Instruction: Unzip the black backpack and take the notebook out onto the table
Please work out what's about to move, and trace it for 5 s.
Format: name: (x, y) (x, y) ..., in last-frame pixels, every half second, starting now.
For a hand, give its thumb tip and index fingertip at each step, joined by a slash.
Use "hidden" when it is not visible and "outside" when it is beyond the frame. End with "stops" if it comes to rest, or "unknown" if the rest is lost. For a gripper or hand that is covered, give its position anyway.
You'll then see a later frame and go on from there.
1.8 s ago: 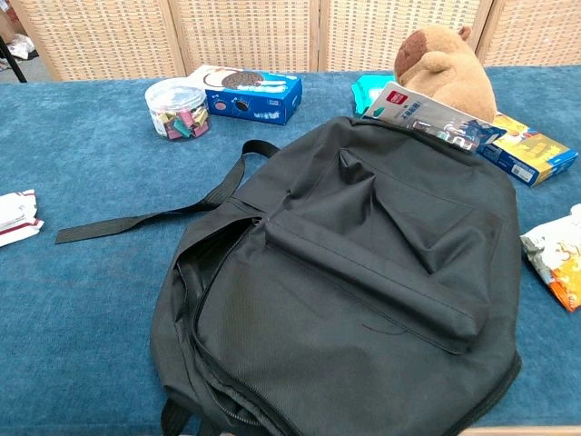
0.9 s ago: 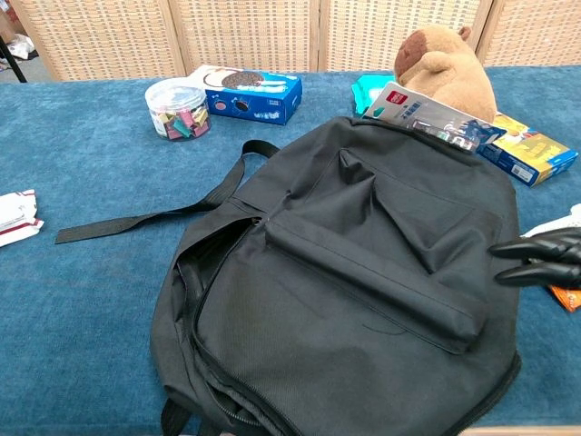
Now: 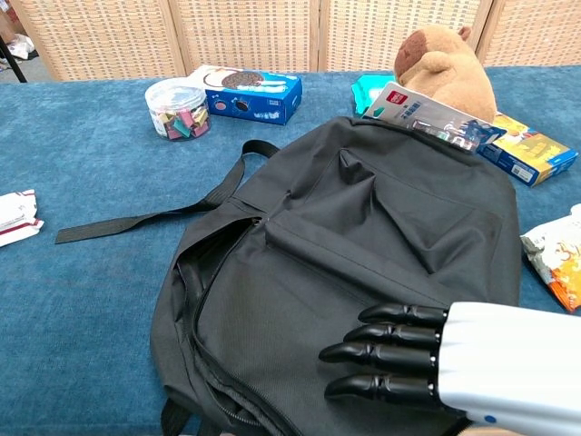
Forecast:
black backpack: (340, 286) (340, 286) (339, 284) (337, 281) (336, 278) (334, 261) stops
left robot hand: outside outside outside outside outside outside (75, 274)/(144, 195) (186, 319)/(257, 252) (269, 343)/(342, 282) (311, 357)/(381, 300) (330, 357)/(400, 304)
right robot hand: (440, 430)/(325, 393) (423, 434)/(304, 336) (398, 390)/(326, 327) (383, 297)/(356, 274) (393, 176)/(384, 161) (409, 114)/(409, 94) (409, 121)/(416, 100) (411, 129)/(420, 110) (412, 135)/(425, 118) (417, 143)/(428, 128) (423, 145)/(433, 131)

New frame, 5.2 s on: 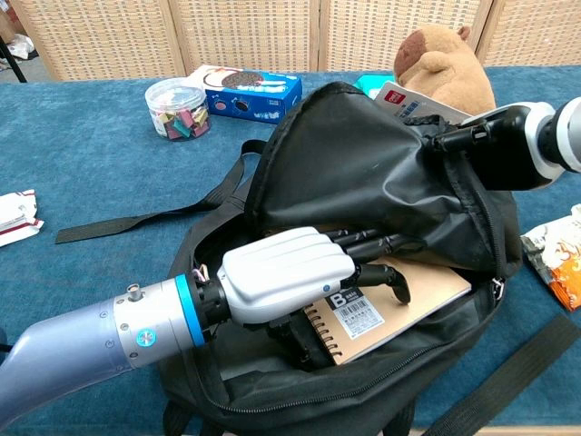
black backpack: (335, 263) (338, 263) (339, 260) (340, 258) (339, 255) (339, 255) (339, 258) (340, 262) (341, 267) (341, 273) (342, 276)
tan spiral notebook: (357, 275) (361, 273) (363, 267) (361, 254) (357, 233) (349, 204) (350, 168) (348, 113) (276, 106) (126, 213) (65, 257)
left robot hand: (337, 353)/(407, 301) (352, 345)/(417, 303) (360, 329)/(420, 299) (367, 303)/(417, 287) (365, 265)/(407, 260) (343, 209)/(385, 205) (326, 137)/(373, 126) (310, 51)/(361, 38) (289, 0)/(340, 0) outside outside
right robot hand: (425, 144)/(436, 130) (432, 142)/(443, 129) (440, 139)/(451, 126) (448, 134)/(458, 122) (456, 130)/(466, 118) (457, 133)/(468, 121) (455, 137)/(467, 125) (455, 140)/(467, 127) (452, 148)/(463, 133) (445, 162)/(454, 144) (437, 175)/(440, 144)

